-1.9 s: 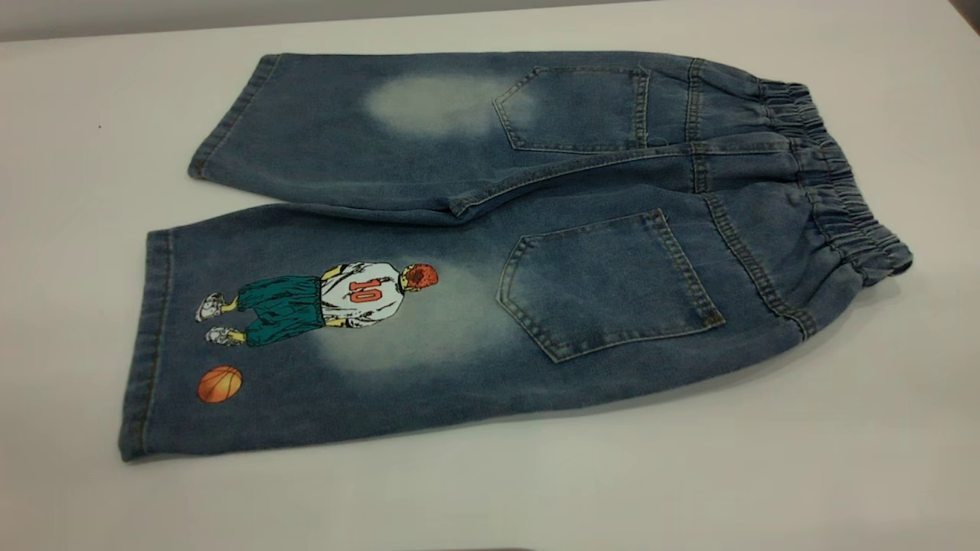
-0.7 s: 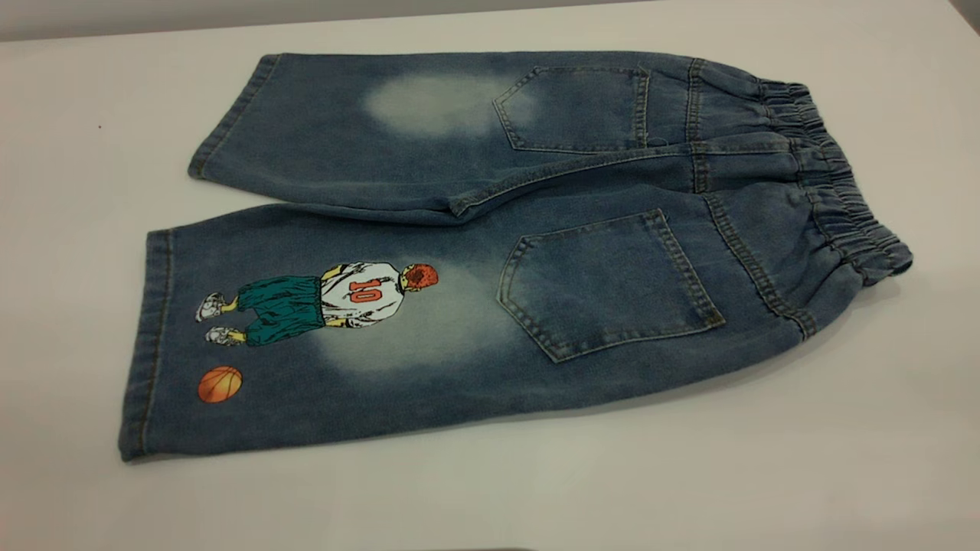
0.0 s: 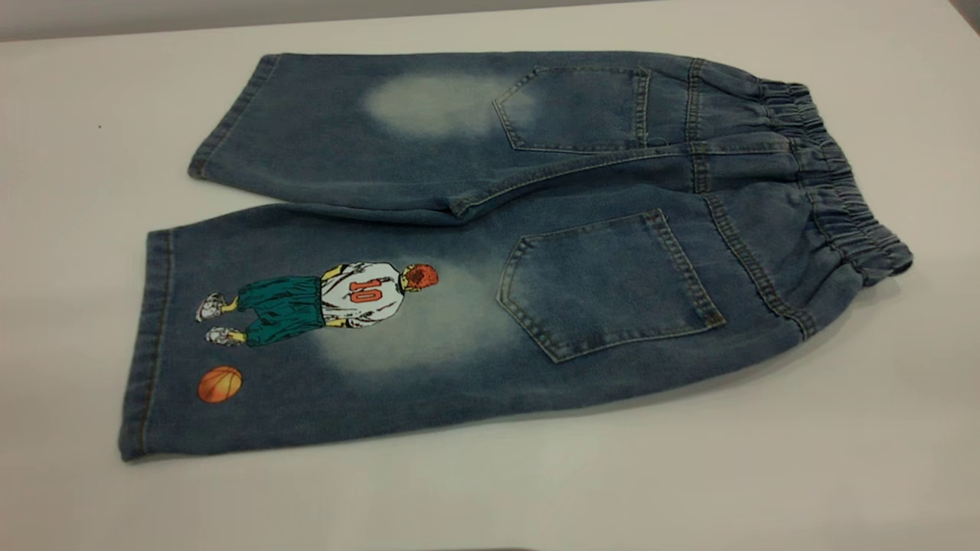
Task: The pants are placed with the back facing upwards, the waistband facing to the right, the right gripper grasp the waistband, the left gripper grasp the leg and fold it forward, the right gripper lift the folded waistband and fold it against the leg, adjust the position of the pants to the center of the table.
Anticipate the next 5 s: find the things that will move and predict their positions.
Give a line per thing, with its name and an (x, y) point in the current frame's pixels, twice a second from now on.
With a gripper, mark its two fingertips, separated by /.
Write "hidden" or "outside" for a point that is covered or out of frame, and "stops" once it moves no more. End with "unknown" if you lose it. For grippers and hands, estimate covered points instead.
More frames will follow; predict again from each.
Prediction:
left gripper: outside outside (24, 73)/(0, 104) (11, 30)/(0, 63) (5, 5)/(0, 39) (42, 61)/(20, 96) (122, 186)/(64, 223) (163, 306)/(92, 343) (178, 398)/(103, 433) (179, 438)/(107, 468) (164, 447)/(121, 467)
right gripper: outside outside (943, 84)/(978, 135) (872, 168)/(942, 226) (820, 227)/(907, 286) (819, 248)/(886, 292) (846, 268)/(874, 286) (854, 274)/(869, 285) stops

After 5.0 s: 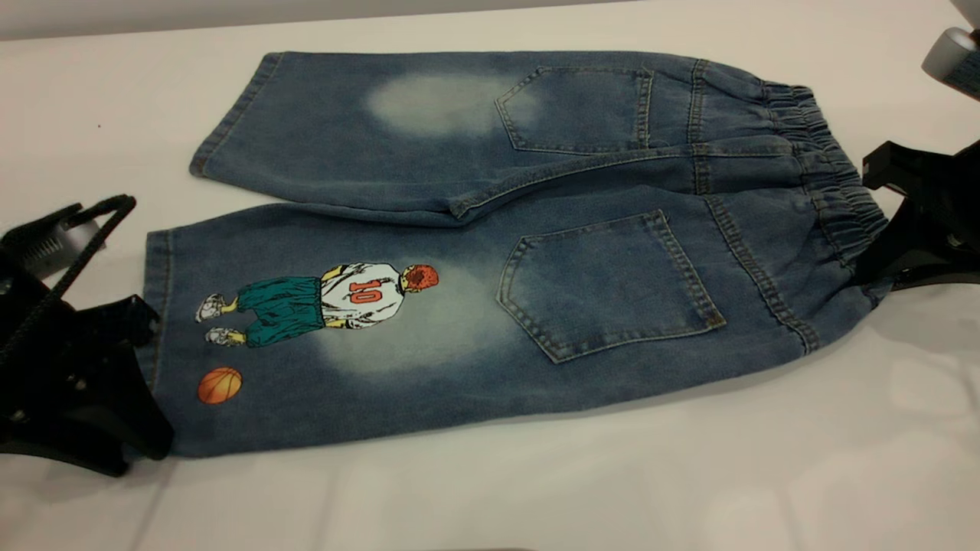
blue denim pants: (498, 240) (520, 221) (501, 163) (491, 140) (500, 107) (529, 91) (549, 93) (551, 92) (553, 90) (554, 86) (557, 81)
left gripper: (164, 447)/(121, 467) (176, 314)/(152, 329) (157, 116)/(144, 129) (195, 72)/(185, 83) (259, 42)/(250, 52) (274, 33)/(264, 45) (292, 16)/(283, 32) (375, 7)/(321, 11) (450, 80)/(395, 83) (460, 55)/(431, 58) (514, 53)/(485, 57)
right gripper: (851, 274)/(867, 285) (844, 230)/(857, 241) (819, 105)/(830, 116) (778, 38)/(789, 49) (788, 23)/(799, 32) (808, 7)/(820, 15) (837, 1)/(858, 18) outside (805, 0)/(816, 9) stops

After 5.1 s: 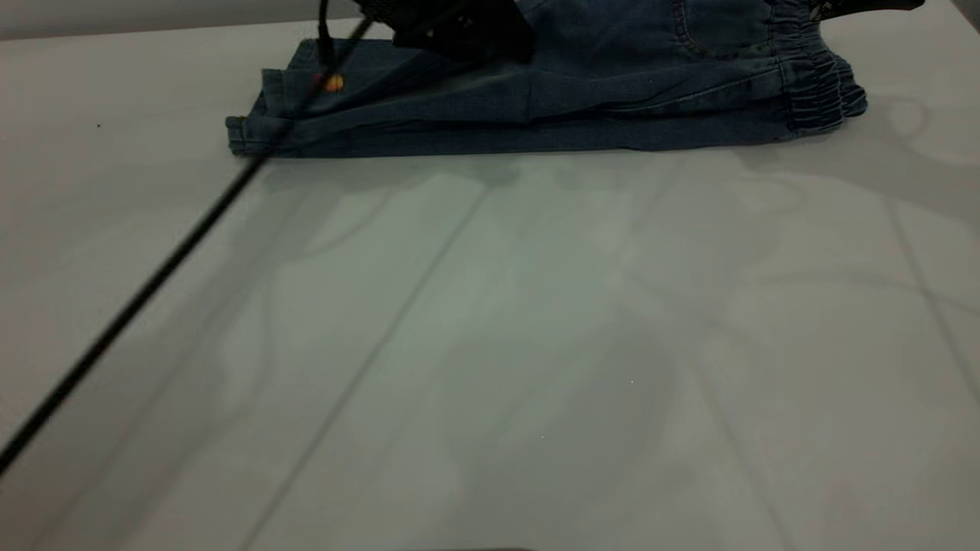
blue denim pants: (557, 80) (551, 86) (548, 86) (545, 86) (536, 86) (530, 83) (563, 104) (577, 115) (533, 119) (542, 126) (553, 133)
left gripper: (530, 54)/(499, 58) (516, 49)/(465, 51) (517, 50)/(465, 51) (517, 51)/(465, 51) (516, 51)/(464, 51) (516, 122)/(473, 114) (544, 69)/(495, 60) (449, 82)/(397, 64) (423, 187)/(377, 170) (477, 197)/(425, 173) (380, 102)/(327, 69)
right gripper: (804, 2)/(815, 14) (761, 33)/(841, 61) (765, 61)/(843, 82) (769, 88)/(844, 103) (781, 95)/(804, 106) outside outside outside outside outside outside

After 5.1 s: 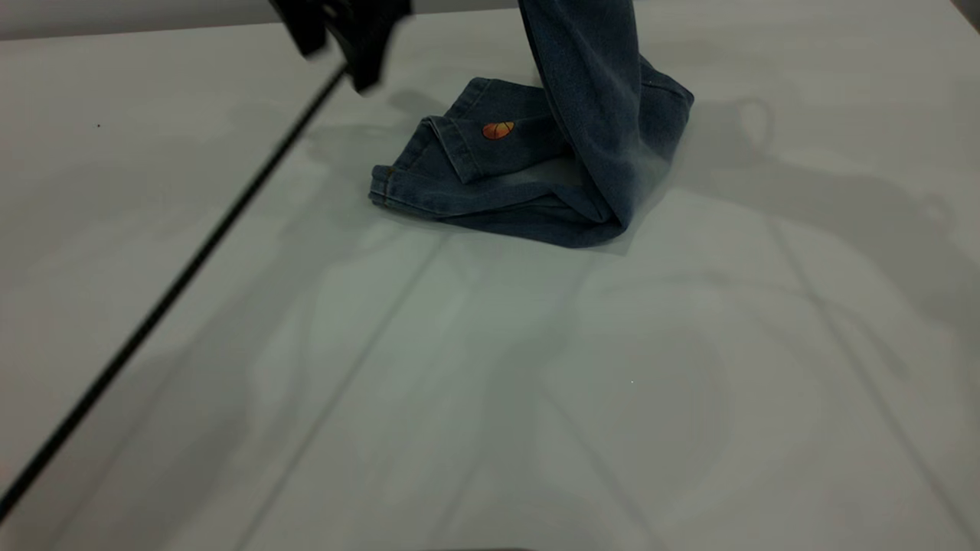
blue denim pants: (554, 135) (522, 144) (489, 154) (476, 158) (489, 160) (520, 167) stops
left gripper: (364, 87)/(311, 52) outside outside outside (473, 158)/(443, 136) (537, 188)/(485, 163) (550, 136)/(490, 110) outside outside outside outside

